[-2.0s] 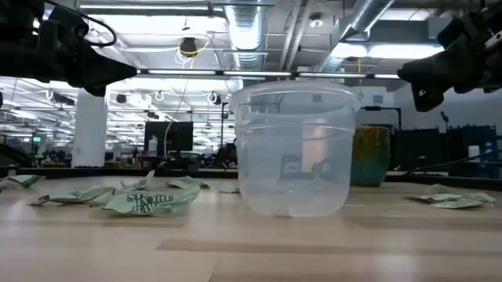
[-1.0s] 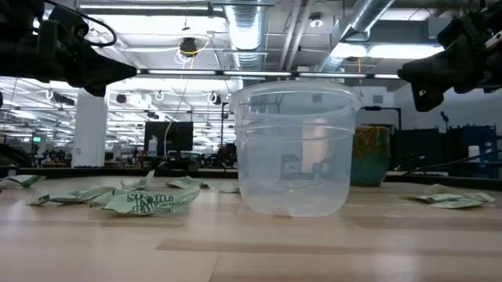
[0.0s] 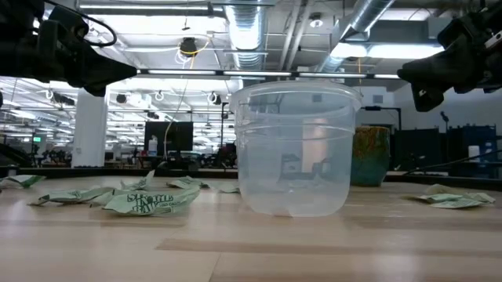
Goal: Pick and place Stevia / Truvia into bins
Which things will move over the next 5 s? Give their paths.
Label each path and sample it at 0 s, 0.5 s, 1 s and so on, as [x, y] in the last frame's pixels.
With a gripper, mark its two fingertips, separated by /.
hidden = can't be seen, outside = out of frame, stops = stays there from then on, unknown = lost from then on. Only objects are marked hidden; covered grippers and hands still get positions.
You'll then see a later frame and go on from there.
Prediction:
robot's left gripper: [136, 73]/[136, 73] [136, 73]/[136, 73] [136, 73]/[136, 73] [136, 73]/[136, 73] [138, 74]/[138, 74] outside outside outside outside [105, 6]/[105, 6] [106, 9]/[106, 9]
robot's right gripper: [402, 72]/[397, 76] [402, 72]/[397, 75] [396, 61]/[392, 65] outside outside [393, 7]/[390, 14] [417, 27]/[412, 34] [448, 95]/[444, 107] [454, 159]/[447, 158] [448, 173]/[442, 174] [460, 192]/[451, 188]

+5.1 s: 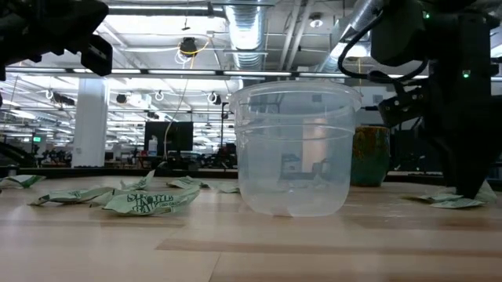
green sweetener packet: [468, 192] [470, 190] [441, 151] [367, 61] [318, 29] [306, 114] [304, 195] stops
robot's left gripper: [106, 10]/[106, 10] [111, 9]/[111, 9] [118, 3]/[118, 3] [124, 11]/[124, 11] [124, 10]/[124, 10] [124, 12]/[124, 12] [124, 14]/[124, 14] [121, 10]/[121, 10] stops
robot's right gripper: [462, 196]/[452, 192] [463, 195]/[459, 193] [445, 157]/[445, 157] [349, 72]/[349, 72] [319, 8]/[318, 8] [305, 61]/[298, 69] [365, 64]/[356, 72] [453, 72]/[447, 75] outside outside outside

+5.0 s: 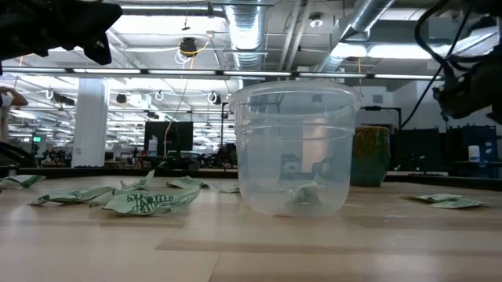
green sweetener packet: hidden hidden hidden [444, 82] [351, 11] [312, 52] [290, 141] [276, 195] stops
robot's left gripper: [121, 9]/[121, 9] [121, 9]/[121, 9] [121, 9]/[121, 9] [121, 9]/[121, 9] [121, 9]/[121, 9] [115, 11]/[115, 11] [99, 9]/[99, 9] [109, 13]/[109, 13] [109, 18]/[109, 18] [106, 70]/[106, 70] [114, 78]/[114, 78]
robot's right gripper: outside outside outside [439, 67]/[439, 67] outside [327, 47]/[321, 57] [355, 49]/[346, 63] [422, 72]/[421, 74] [436, 102]/[441, 109] [427, 157]/[432, 159] [416, 160]/[421, 162]

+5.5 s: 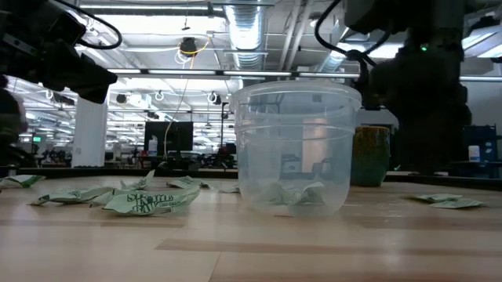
green sweetener packet: [434, 198] [434, 198] [434, 198] [424, 163] [373, 36] [322, 26] [302, 86] [289, 179] stops
robot's right gripper: [415, 168]/[425, 172] [422, 193]/[435, 195] [424, 201]/[435, 200] [418, 187]/[418, 187] [359, 13]/[359, 14] [318, 39]/[317, 40] [321, 59]/[313, 70] [380, 77]/[370, 86] [467, 121]/[457, 125] [481, 145]/[465, 152] [493, 178]/[450, 173]

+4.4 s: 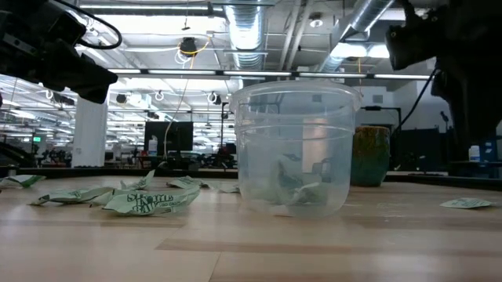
green sweetener packet: [466, 204] [466, 204] [470, 204] [472, 193] [425, 125] [333, 21] [296, 45] [293, 81] [303, 166] stops
robot's right gripper: [474, 139]/[461, 145] [488, 160]/[449, 160] [496, 213]/[454, 201] [478, 209]/[463, 205] [424, 123]/[424, 123] [315, 2]/[315, 2] [301, 52]/[300, 52] [315, 82]/[309, 86] [320, 86]/[312, 90] [328, 93]/[326, 95] [337, 126]/[334, 126]

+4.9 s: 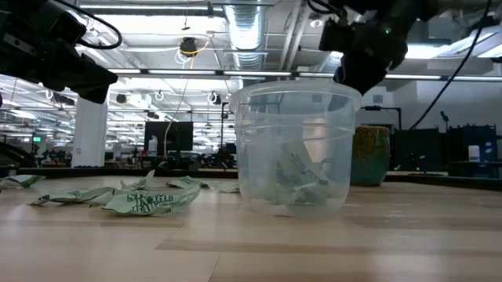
green sweetener packet: hidden hidden hidden hidden hidden [322, 78] [314, 64] [305, 56] [316, 113] [326, 159] [326, 159]
robot's right gripper: [334, 112]/[331, 114] [338, 166]/[331, 162] [330, 180]/[325, 173] [327, 183]/[320, 177] [328, 185]/[324, 183] [332, 141]/[332, 141] outside [298, 50]/[297, 50] [307, 31]/[296, 41] [308, 63]/[301, 68] [318, 115]/[315, 116]

